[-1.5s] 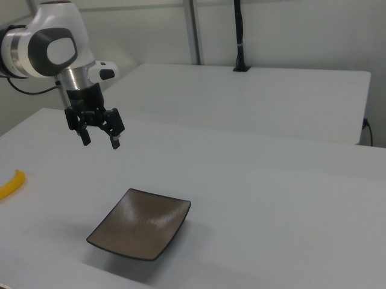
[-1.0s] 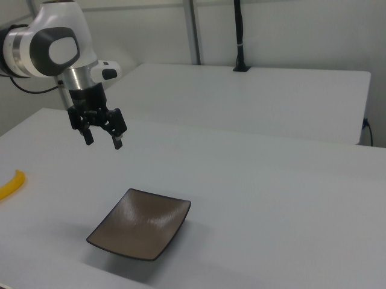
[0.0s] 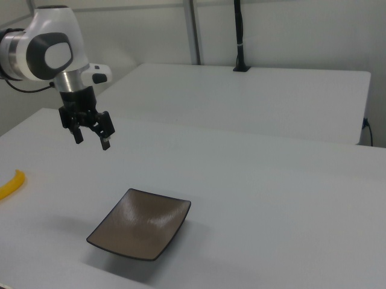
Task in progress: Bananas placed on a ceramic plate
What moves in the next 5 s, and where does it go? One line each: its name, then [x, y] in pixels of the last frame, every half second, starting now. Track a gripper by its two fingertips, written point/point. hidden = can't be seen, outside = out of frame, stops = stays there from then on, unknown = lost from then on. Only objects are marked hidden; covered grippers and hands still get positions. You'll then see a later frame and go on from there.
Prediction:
yellow banana: [10, 187] [10, 187] [10, 187] [10, 187] [9, 187] [9, 187] [8, 186] [23, 181] [47, 173] [73, 170] [99, 174]
gripper: [106, 149]/[82, 143] [79, 149]/[57, 143] [46, 148]/[26, 141] [25, 159]/[5, 150] [17, 183]/outside [20, 195]/[2, 189] [16, 191]/[10, 189] [28, 176]/[21, 174] [61, 170]/[53, 170] [89, 162]/[80, 164] [117, 170]/[107, 172]

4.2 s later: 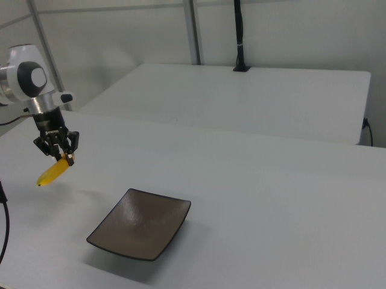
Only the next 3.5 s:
yellow banana: [55, 170] [82, 170] [108, 182] [133, 204] [148, 217] [149, 218] [144, 219] [138, 220]
gripper: [71, 166]/[63, 167] [97, 162]/[88, 164] [129, 179]/[118, 180] [142, 196]/[131, 197] [155, 189]/[125, 191] [140, 164]/[114, 159] [129, 144]/[105, 138] [129, 148]/[105, 144]

